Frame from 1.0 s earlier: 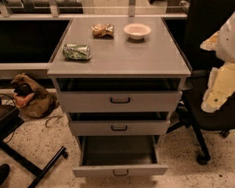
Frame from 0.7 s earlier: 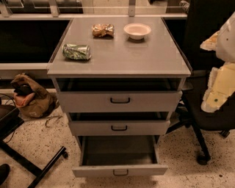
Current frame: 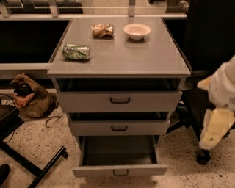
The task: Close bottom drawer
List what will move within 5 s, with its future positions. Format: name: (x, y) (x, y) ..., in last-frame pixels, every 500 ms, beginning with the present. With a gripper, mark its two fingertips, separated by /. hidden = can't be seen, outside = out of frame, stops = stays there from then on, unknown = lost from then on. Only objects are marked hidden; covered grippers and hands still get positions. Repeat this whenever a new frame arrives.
robot gripper with yellow fingers: (204, 147)/(198, 86) (203, 173)/(193, 114) (201, 179)/(188, 124) (191, 187)/(180, 144) (176, 187)/(165, 170) (166, 187)/(157, 172) (156, 187)/(148, 174) (147, 187)/(141, 176) (139, 187)/(134, 178) (137, 187)/(133, 177) (134, 187)/(131, 173)

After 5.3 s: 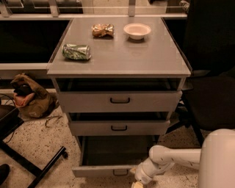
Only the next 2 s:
gray drawer with black handle: (120, 157) (120, 157) (120, 157) (120, 154) (120, 149)
robot gripper with yellow fingers: (132, 187)/(130, 171) (132, 187)/(131, 172) (129, 187)/(129, 171) (128, 187)/(128, 169) (126, 187)/(127, 163)

